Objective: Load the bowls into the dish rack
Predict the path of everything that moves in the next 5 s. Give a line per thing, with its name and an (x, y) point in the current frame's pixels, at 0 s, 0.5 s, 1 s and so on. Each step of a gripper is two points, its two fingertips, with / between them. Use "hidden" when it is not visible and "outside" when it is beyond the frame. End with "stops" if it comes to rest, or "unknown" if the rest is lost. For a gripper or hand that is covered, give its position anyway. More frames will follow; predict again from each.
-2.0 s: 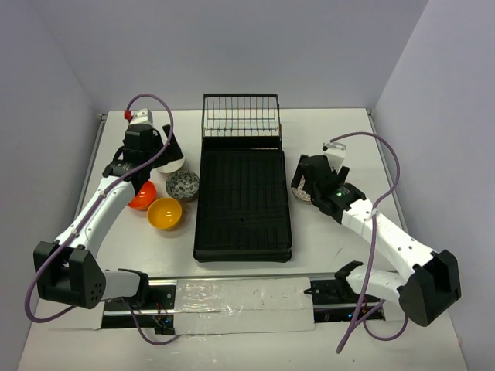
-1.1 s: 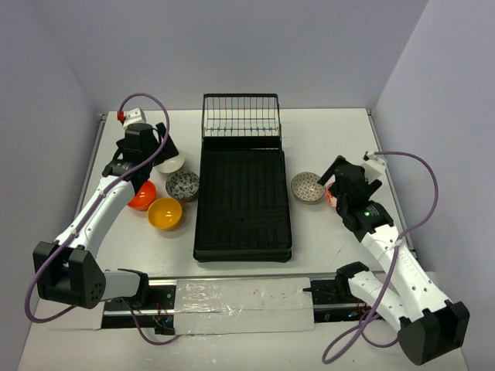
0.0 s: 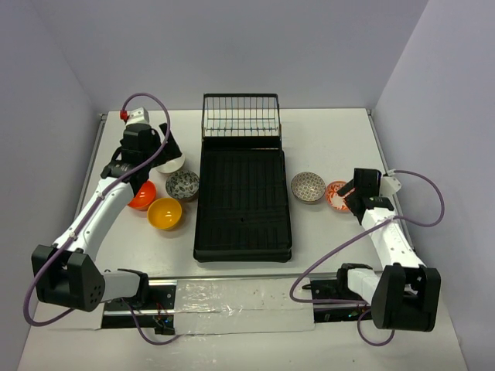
orange and white floral bowl: (340, 196) (340, 196) (340, 196) (339, 195) (342, 182) (322, 153) (277, 142) (265, 153) (259, 155) (258, 161) (253, 169)
robot's left gripper: (152, 156)/(177, 146) (153, 156)/(179, 147) (154, 155)/(180, 147) (154, 155)/(179, 147) (152, 152)/(178, 144) (154, 145)/(179, 142) (206, 132)/(231, 143) (246, 153)/(263, 177) (255, 165)/(267, 186) (257, 172)/(262, 181) (255, 189)/(257, 193)
robot's right gripper: (346, 194)/(362, 214) (344, 201)/(356, 215) (347, 207)/(351, 211) (350, 207)/(351, 209) (360, 193)/(360, 194) (329, 156)/(330, 157) (292, 143)/(293, 144) (276, 152)/(277, 152) (274, 155)/(275, 155) (274, 160)/(275, 160) (264, 173)/(266, 173)

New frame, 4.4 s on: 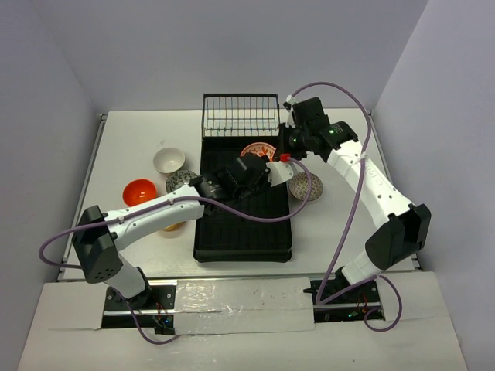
orange and white floral bowl: (258, 159) (253, 167) (248, 175) (246, 181) (246, 182) (243, 185) (249, 185) (248, 183) (248, 181) (257, 181) (269, 183)
robot's left gripper: (256, 169)/(262, 180) (256, 185)/(259, 190) (253, 195)/(254, 197) (252, 199)/(253, 200) (252, 198)/(252, 200) (250, 200)/(250, 202) (256, 202)/(257, 204) (258, 198)/(260, 199) (259, 193)/(260, 194) (263, 178)/(264, 179) (285, 181)/(285, 181)
robot's right gripper: (274, 158)/(275, 158) (267, 169)/(268, 168) (261, 177)/(263, 176) (256, 176)/(264, 175) (250, 161)/(263, 159) (254, 142)/(269, 141) (272, 134)/(289, 134) (289, 135)/(310, 137) (303, 133)/(325, 138) (311, 145)/(334, 151) (317, 152)/(341, 159)

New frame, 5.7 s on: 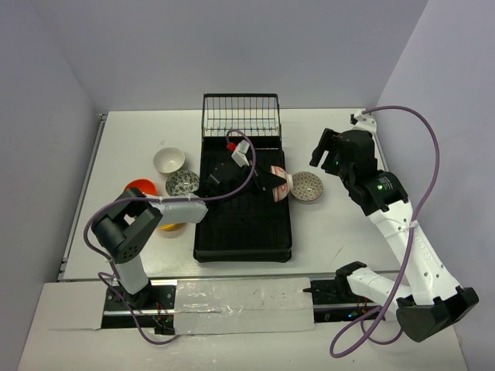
orange and white floral bowl: (281, 183) (278, 182) (278, 182) (277, 188) stops
robot's left gripper: (284, 180)/(285, 180) (281, 178)/(282, 178) (281, 180)/(282, 180) (278, 186)/(278, 186) (277, 187)/(278, 187) (278, 186)/(279, 186) (278, 184)/(278, 183) (275, 189)/(276, 189) (272, 195)/(276, 194) stops

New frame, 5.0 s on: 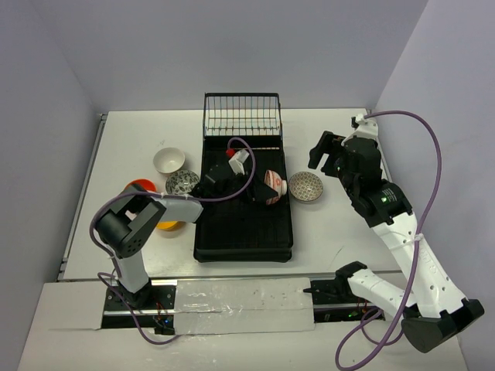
brown lattice-patterned bowl: (306, 187) (306, 187) (306, 187) (306, 187) (306, 187) (306, 187) (305, 187) (306, 185) (311, 160) (281, 146) (256, 165)
robot's left gripper: (269, 194)/(277, 193) (264, 189)/(275, 189) (238, 167)/(253, 168) (218, 156)/(237, 160) (210, 166)/(231, 171) (209, 165)/(230, 170) (208, 165)/(230, 170) (207, 164)/(230, 171) (204, 162)/(227, 170) (218, 161)/(238, 176) (243, 172)/(258, 194)
robot's right gripper: (312, 151)/(337, 157) (316, 149)/(342, 156) (328, 163)/(348, 174) (321, 178)/(337, 188) (317, 189)/(333, 198) (314, 191)/(327, 199) (314, 196)/(320, 199) (320, 195)/(320, 195) (330, 170)/(331, 170) (299, 148)/(300, 148) (270, 168)/(270, 168)

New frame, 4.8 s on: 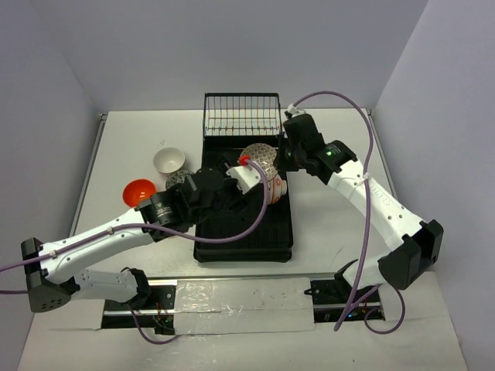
brown lattice-patterned bowl: (259, 162) (251, 170) (248, 175) (247, 177) (243, 181) (236, 186) (236, 187) (235, 186) (232, 170) (249, 187) (251, 189)
robot's left gripper: (235, 168)/(252, 188) (249, 185)/(259, 208) (249, 188)/(256, 203) (250, 192)/(252, 197) (250, 195)/(252, 199) (243, 202)/(244, 204) (243, 204)/(244, 205) (245, 203)/(246, 204) (241, 177)/(242, 178) (253, 187)/(254, 187) (254, 185)/(254, 185)
robot's right gripper: (276, 163)/(276, 163) (265, 171)/(265, 171) (263, 173)/(264, 173) (264, 175)/(264, 175) (260, 177)/(263, 176) (250, 176)/(260, 174) (246, 147)/(264, 145) (278, 125)/(297, 129) (316, 145)/(335, 151) (318, 151)/(338, 158) (319, 152)/(339, 159)

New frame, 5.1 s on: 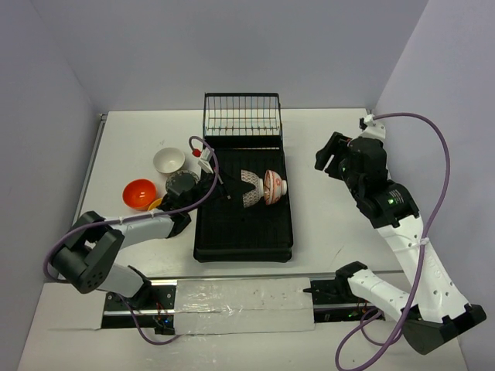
robot's left gripper: (253, 186)/(254, 185) (255, 186)/(255, 186) (259, 185)/(260, 184) (260, 186)/(260, 185) (259, 185)/(259, 185) (256, 186)/(259, 185) (254, 188)/(260, 186) (249, 186)/(259, 185) (224, 172)/(239, 170) (159, 136)/(185, 127) (162, 175)/(183, 171)
robot's right gripper: (318, 153)/(339, 159) (318, 152)/(338, 158) (316, 152)/(337, 159) (316, 153)/(336, 160) (315, 153)/(336, 160) (314, 154)/(335, 160) (313, 154)/(334, 160) (313, 154)/(334, 160) (313, 155)/(334, 160) (309, 156)/(330, 161) (308, 157)/(328, 162)

